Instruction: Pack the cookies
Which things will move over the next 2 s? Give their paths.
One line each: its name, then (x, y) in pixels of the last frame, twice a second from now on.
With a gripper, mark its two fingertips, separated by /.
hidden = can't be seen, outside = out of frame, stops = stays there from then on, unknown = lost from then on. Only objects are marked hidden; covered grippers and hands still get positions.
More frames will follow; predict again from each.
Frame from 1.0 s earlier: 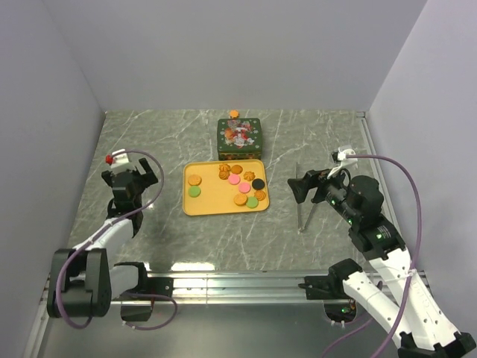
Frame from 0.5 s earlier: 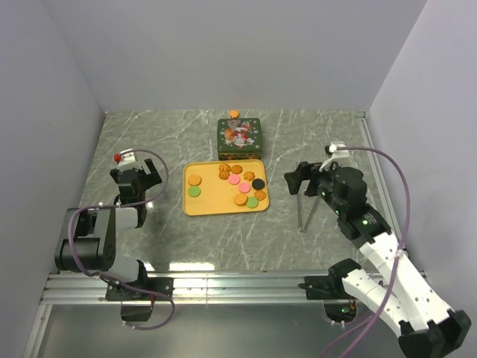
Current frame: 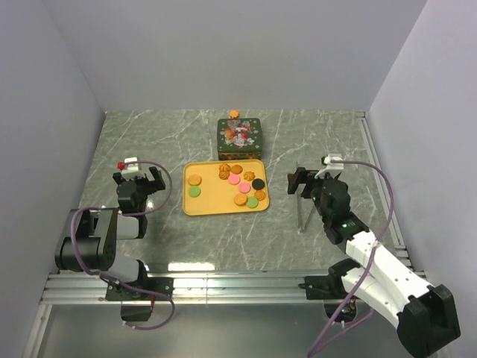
robot's right gripper: (290, 174)/(313, 175) (307, 169)/(331, 171) (317, 171)/(341, 175) (313, 168)/(337, 170) (313, 167)/(336, 169)

